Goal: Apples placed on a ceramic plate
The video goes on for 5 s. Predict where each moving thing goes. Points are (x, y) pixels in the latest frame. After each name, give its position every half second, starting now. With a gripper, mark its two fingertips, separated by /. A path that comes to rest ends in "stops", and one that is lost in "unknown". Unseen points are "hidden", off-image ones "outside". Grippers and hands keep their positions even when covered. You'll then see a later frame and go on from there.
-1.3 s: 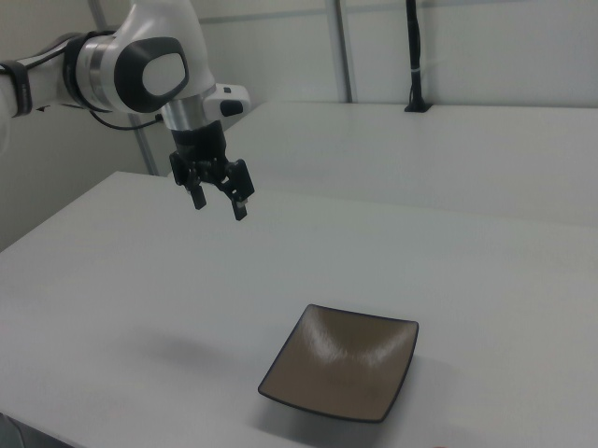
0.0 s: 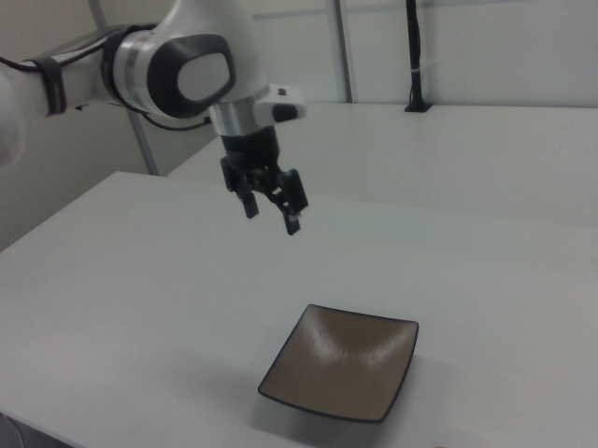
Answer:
red apple: hidden hidden hidden hidden hidden hidden hidden hidden hidden (447, 382) (400, 322)
gripper: (293, 231)/(256, 217) (366, 294)/(319, 277) (407, 362)/(356, 344) (440, 418)/(384, 397) outside/(409, 431) outside/(417, 445) outside outside outside (480, 381)/(441, 365) (417, 320)/(385, 309)

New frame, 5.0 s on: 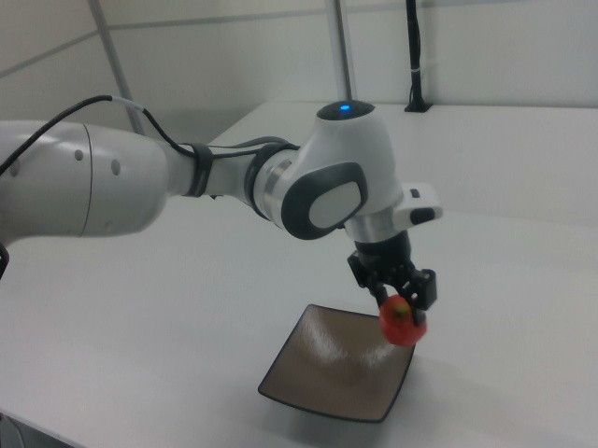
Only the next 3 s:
red apple: (403, 321) (361, 337) (342, 346) (341, 349) (340, 352) stops
gripper: (421, 322)/(388, 310) (369, 327)/(338, 317) (358, 348)/(321, 337) (363, 341)/(319, 328) (341, 270)/(303, 256) (262, 212)/(227, 200) (237, 218)/(202, 209)

